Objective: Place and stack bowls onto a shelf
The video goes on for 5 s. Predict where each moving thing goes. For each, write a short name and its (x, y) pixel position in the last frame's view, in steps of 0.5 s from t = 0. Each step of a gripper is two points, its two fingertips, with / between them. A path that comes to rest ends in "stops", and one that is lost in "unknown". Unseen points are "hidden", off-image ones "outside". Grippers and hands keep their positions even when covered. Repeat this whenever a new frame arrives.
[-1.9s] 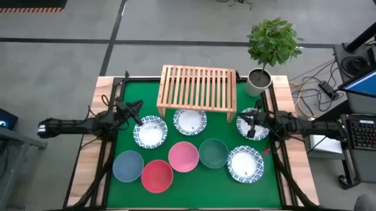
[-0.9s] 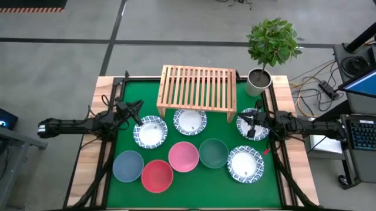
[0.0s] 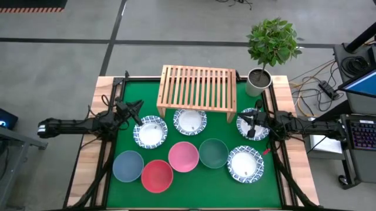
robot's left gripper: (142, 100)/(143, 101) (142, 100)/(143, 101) (142, 100)/(143, 101) (142, 100)/(143, 101) (142, 100)/(143, 101) (142, 98)/(142, 99) (142, 100)/(141, 101) (158, 125)/(158, 126) (152, 142)/(153, 145) (154, 142)/(155, 148) (156, 143)/(157, 148)

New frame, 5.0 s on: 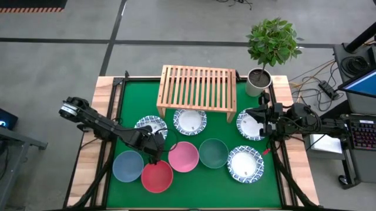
blue-patterned white paper bowl: (150, 132) (150, 131) (158, 132) (173, 111) (180, 86) (180, 80) stops
robot's left gripper: (156, 143)/(157, 148) (155, 144)/(156, 145) (157, 145)/(157, 145) (174, 128)/(174, 128) (181, 89)/(181, 89) (182, 95)/(183, 95) (181, 90)/(183, 96) (182, 99)/(184, 106) (189, 134)/(188, 142) (172, 122)/(173, 129) (166, 122)/(167, 129)
robot's right gripper: (240, 112)/(240, 112) (240, 113)/(240, 113) (240, 113)/(240, 113) (240, 113)/(240, 113) (240, 113)/(240, 113) (239, 115)/(239, 115) (239, 115)/(239, 115) (238, 121)/(238, 121) (234, 131)/(234, 131) (222, 132)/(222, 132) (208, 135)/(208, 135)

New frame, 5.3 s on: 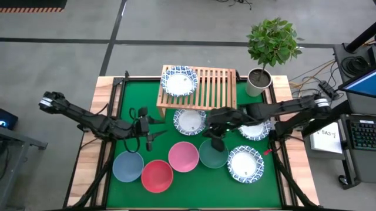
green bowl: (213, 153) (213, 153) (213, 153) (213, 153) (213, 153) (213, 153) (213, 153) (211, 156) (210, 156) (212, 128) (215, 93)
robot's right gripper: (201, 136)/(201, 136) (203, 139)/(203, 139) (208, 141)/(208, 141) (203, 139)/(203, 139) (202, 141)/(202, 136) (204, 145)/(203, 140) (205, 145)/(205, 139) (205, 143)/(205, 142) (210, 140)/(210, 140) (206, 116)/(206, 116) (222, 81)/(222, 80)

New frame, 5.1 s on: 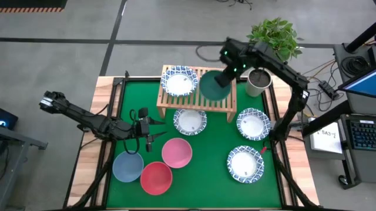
robot's right gripper: (225, 76)/(225, 76) (227, 72)/(227, 72) (225, 73)/(225, 73) (224, 70)/(227, 68) (219, 78)/(223, 75) (211, 116)/(213, 111) (204, 143)/(204, 137) (199, 141)/(199, 137) (196, 141)/(195, 136) (197, 137)/(196, 133) (197, 134)/(197, 130)

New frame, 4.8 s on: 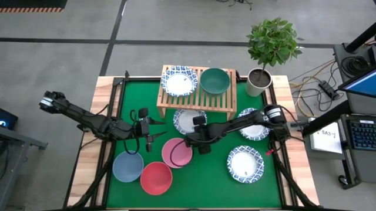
blue-patterned white paper bowl: (190, 120) (190, 121) (192, 125) (185, 137) (177, 127) (175, 125) (174, 120) (171, 90) (175, 76) (177, 79) (178, 81)
robot's left gripper: (166, 124)/(167, 131) (166, 124)/(167, 131) (166, 124)/(167, 131) (166, 124)/(167, 131) (164, 125)/(165, 133) (156, 120)/(158, 127) (150, 112)/(153, 118) stops
robot's right gripper: (197, 135)/(196, 131) (197, 132)/(197, 131) (200, 136)/(200, 136) (197, 148)/(197, 147) (186, 120)/(186, 120) (187, 116)/(187, 116) (190, 120)/(190, 120) (186, 92)/(186, 92) (185, 82)/(185, 82) (185, 85)/(185, 82) (189, 97)/(190, 90)

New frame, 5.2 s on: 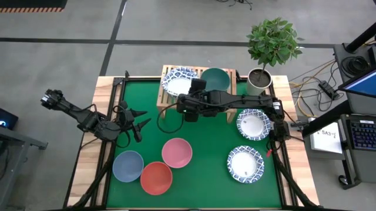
robot's left gripper: (148, 112)/(151, 118) (148, 112)/(151, 118) (148, 112)/(151, 118) (148, 112)/(151, 118) (148, 112)/(151, 118) (153, 117)/(155, 123) (170, 132)/(171, 139) (182, 147)/(183, 155) (184, 158)/(185, 168) (184, 159)/(185, 167) (186, 163)/(186, 167)
robot's right gripper: (188, 98)/(189, 91) (180, 94)/(181, 88) (181, 89)/(181, 89) (172, 92)/(172, 92) (173, 93)/(173, 93) (193, 122)/(193, 122) (217, 135)/(217, 135) (229, 139)/(229, 139) stops

